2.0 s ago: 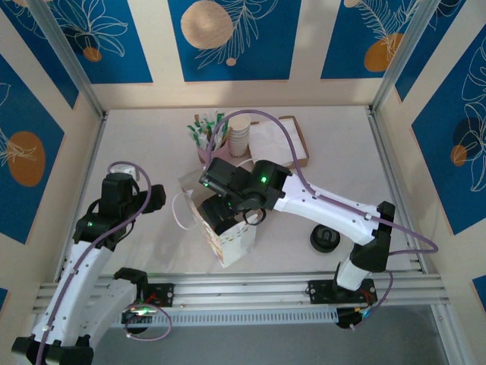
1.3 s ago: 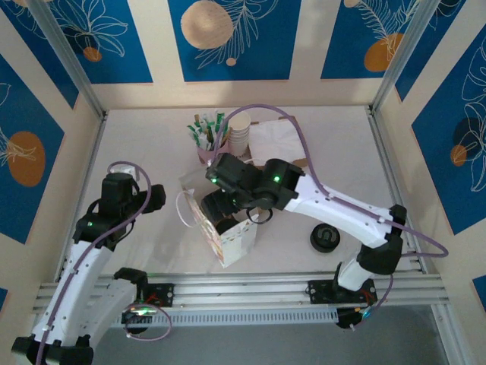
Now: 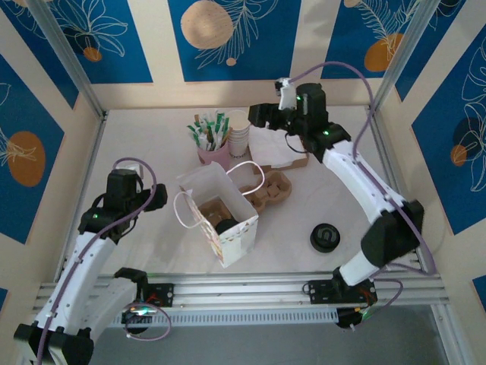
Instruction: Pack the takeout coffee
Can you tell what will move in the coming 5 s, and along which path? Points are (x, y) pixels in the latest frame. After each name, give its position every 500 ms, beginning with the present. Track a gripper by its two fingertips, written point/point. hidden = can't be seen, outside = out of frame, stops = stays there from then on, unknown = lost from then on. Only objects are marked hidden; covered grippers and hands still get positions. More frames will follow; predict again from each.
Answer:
white wrapped straw: (218, 137) (218, 137) (218, 137) (221, 129) (230, 113) (235, 130) (228, 140) (221, 150) (220, 159) (223, 166) (226, 171)
robot's left gripper: (133, 194)/(159, 190) (134, 194)/(160, 190) (134, 195)/(160, 190) (132, 193)/(159, 188) (119, 146)/(148, 148) (184, 120)/(199, 146) (220, 135)/(229, 158) (232, 148)/(236, 160) (229, 149)/(233, 161) (232, 160)/(232, 160) (233, 169)/(233, 169)
robot's right gripper: (248, 111)/(263, 109) (217, 116)/(227, 111) (212, 126)/(217, 123) (216, 111)/(217, 110) (247, 93)/(248, 93) (243, 116)/(244, 116) (222, 136)/(222, 136) (223, 140)/(223, 140) (225, 141)/(226, 140) (223, 147)/(229, 135) (252, 155)/(270, 133)

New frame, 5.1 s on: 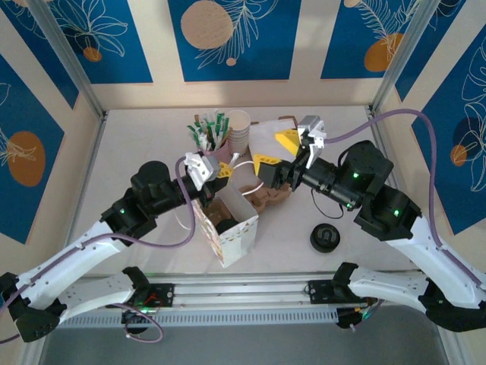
white wrapped straw: (226, 172) (219, 179) (222, 199) (223, 207) stops
white paper napkin: (273, 141) (273, 141) (273, 141) (273, 141) (273, 141) (273, 141) (273, 141) (274, 142) (274, 136) (274, 125) (274, 114)
robot's left gripper: (232, 169)/(233, 170) (222, 171)/(225, 174) (216, 165)/(226, 177) (174, 132)/(200, 146) (122, 125)/(151, 121) (124, 155)/(145, 145) (129, 157)/(149, 147) (130, 158)/(151, 148) (129, 158)/(150, 148) (129, 158)/(150, 148) (131, 145)/(152, 139)
robot's right gripper: (255, 155)/(276, 136) (268, 150)/(290, 140) (272, 147)/(294, 139) (269, 145)/(290, 139) (270, 137)/(291, 135) (269, 128)/(289, 130) (262, 133)/(282, 134) (264, 141)/(282, 141) (270, 145)/(277, 144) (271, 135)/(272, 135) (275, 116)/(275, 116)

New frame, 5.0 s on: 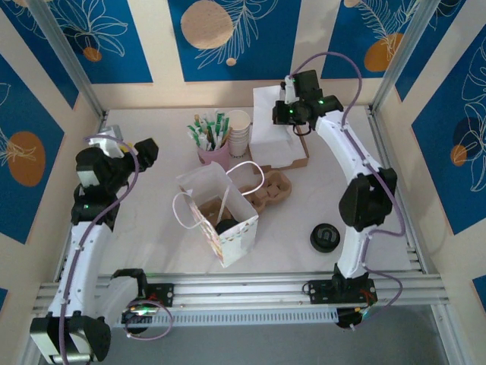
white paper napkin: (274, 114) (263, 124) (253, 134) (245, 144) (243, 147) (243, 149) (244, 147) (232, 153) (220, 168) (215, 185) (218, 197)
robot's left gripper: (132, 144)/(152, 139) (175, 118)/(198, 141) (232, 144)/(243, 174) (227, 131)/(243, 163) (229, 131)/(247, 166) (235, 139)/(251, 170) (243, 153)/(246, 158) (226, 162)/(227, 163) (203, 177)/(204, 178) (203, 192)/(203, 193) (202, 190)/(207, 199)
robot's right gripper: (275, 116)/(275, 116) (275, 111)/(276, 111) (257, 132)/(258, 131) (251, 145)/(251, 144) (243, 151)/(244, 151) (238, 156)/(238, 156) (239, 156)/(240, 156) (245, 162)/(262, 144) (270, 149)/(293, 138) (287, 146)/(309, 143) (283, 147)/(304, 143)

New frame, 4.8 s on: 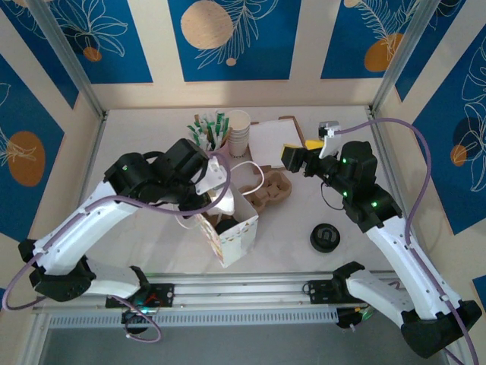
white wrapped straw: (221, 208) hidden hidden hidden hidden hidden (215, 197) stops
white paper napkin: (217, 195) (219, 201) (221, 207) (221, 210) stops
robot's left gripper: (204, 195)/(206, 199) (202, 188)/(206, 196) (206, 191)/(206, 192) (219, 196)/(219, 196) (221, 195)/(223, 199) (200, 164)/(215, 187) (135, 118)/(175, 130) (103, 156)/(134, 144) (118, 175)/(146, 167) (127, 183)/(155, 179) (132, 177)/(159, 173)
robot's right gripper: (284, 146)/(306, 142) (282, 148)/(303, 143) (281, 148)/(302, 144) (280, 148)/(300, 144) (279, 148)/(299, 144) (281, 145)/(301, 140) (296, 142)/(319, 134) (304, 147)/(334, 144) (308, 162)/(335, 159) (302, 169)/(327, 165) (300, 169)/(325, 166)

